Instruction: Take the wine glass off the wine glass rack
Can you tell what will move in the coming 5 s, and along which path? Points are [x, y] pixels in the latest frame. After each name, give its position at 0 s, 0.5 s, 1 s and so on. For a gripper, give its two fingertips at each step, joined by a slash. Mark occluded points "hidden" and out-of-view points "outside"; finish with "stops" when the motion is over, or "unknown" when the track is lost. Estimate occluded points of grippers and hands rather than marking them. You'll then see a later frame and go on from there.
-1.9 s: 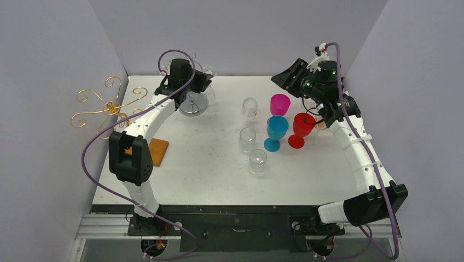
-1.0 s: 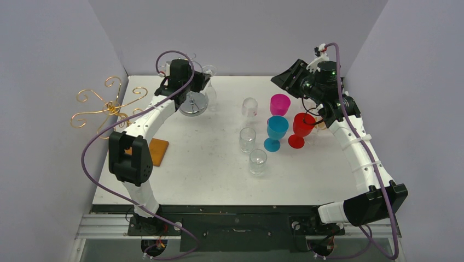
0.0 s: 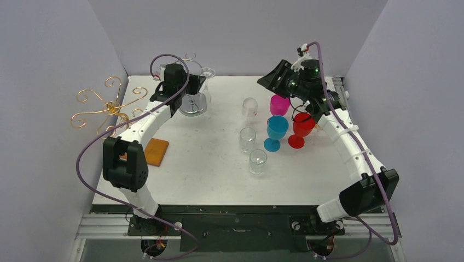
silver wire rack with round base: [191, 90] [191, 90] [191, 90] [191, 90] [191, 90] [191, 90] [189, 89] [181, 90] [171, 97] [166, 128] [168, 133]
gold wire rack with wooden base: [127, 128] [127, 128] [127, 128] [127, 128] [127, 128] [127, 128] [127, 128] [127, 128] [127, 128] [112, 141] [108, 144]
robot's left gripper: [204, 77]/[204, 77] [204, 78]/[204, 78] [205, 78]/[205, 78] [204, 78]/[204, 78] [205, 78]/[205, 78] [206, 77]/[206, 77] [209, 72]/[209, 71] [210, 68]/[210, 66] [207, 68]/[207, 65] [204, 83]/[204, 78] [208, 82]/[208, 77]
robot's right gripper: [259, 81]/[264, 85] [228, 78]/[234, 83] [217, 70]/[221, 74] [213, 69]/[216, 73] [210, 70]/[211, 71] [211, 69]/[211, 69] [216, 67]/[216, 67] [216, 67]/[216, 67] [215, 69]/[215, 69] [214, 68]/[214, 68] [219, 67]/[219, 67]

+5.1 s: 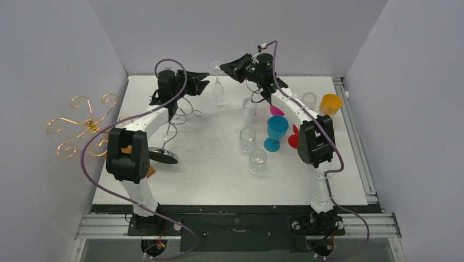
clear wine glass: [218, 83] [221, 81] [225, 80] [227, 80] [227, 80] [226, 80] [226, 80] [230, 76] [240, 65] [252, 49] [261, 38]
silver wire rack with round base: [170, 132] [173, 128] [174, 126] stops
robot's left gripper: [209, 79]/[208, 74] [211, 73]/[211, 67] [213, 76]/[213, 68] [213, 82]/[214, 68] [214, 80]/[215, 65] [214, 81]/[218, 68] [216, 80]/[223, 70] [219, 73]/[226, 65] [220, 59]/[227, 52] [227, 57]/[231, 53] [235, 57]/[236, 55]
robot's right gripper: [220, 66]/[220, 66] [225, 63]/[225, 63] [228, 62]/[228, 62] [230, 63]/[230, 63] [230, 61]/[230, 61] [230, 62]/[230, 62] [229, 62]/[229, 62] [233, 60]/[233, 60] [246, 48]/[246, 48] [267, 27]/[267, 27] [287, 18]/[287, 18]

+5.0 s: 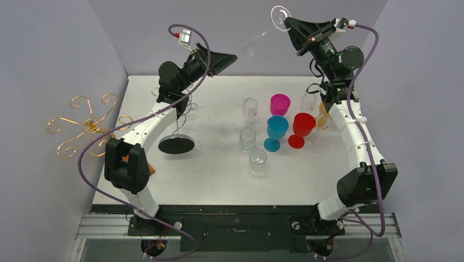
clear wine glass: [261, 38] [262, 38] [261, 40] [261, 41] [260, 43] [257, 48] [253, 57] [257, 84] [267, 137] [281, 155] [285, 159]
robot's left gripper: [234, 58]/[236, 55] [236, 56]/[237, 54] [238, 52]/[236, 52] [237, 50]/[235, 50] [238, 50]/[238, 50] [238, 52]/[238, 52] [234, 54]/[235, 53] [249, 78]/[250, 79] [272, 137]/[272, 137] [284, 155]/[284, 155] [287, 158]/[288, 159]
robot's right gripper: [286, 18]/[286, 18] [290, 20]/[290, 20] [290, 23]/[290, 23] [291, 24]/[291, 24] [295, 29]/[295, 29] [298, 42]/[297, 45] [299, 60]/[301, 69] [331, 59]/[339, 69] [342, 67]/[351, 78] [350, 73]/[359, 85] [353, 76]/[362, 88]

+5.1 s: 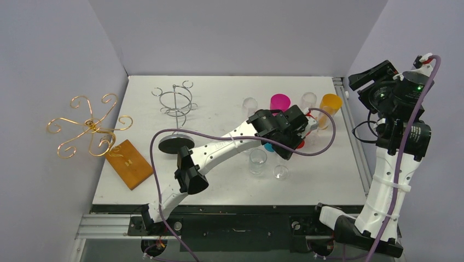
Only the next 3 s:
robot's left gripper: [288, 158]/[288, 158] [287, 154]/[292, 159] [290, 151]/[299, 160] [294, 151]/[304, 160] [295, 151]/[305, 161] [275, 123]/[292, 135] [213, 91]/[235, 92]
robot's right gripper: [353, 77]/[362, 89] [354, 80]/[364, 92] [355, 80]/[365, 92] [355, 80]/[366, 92] [357, 81]/[367, 94] [354, 80]/[365, 92] [326, 81]/[337, 92]

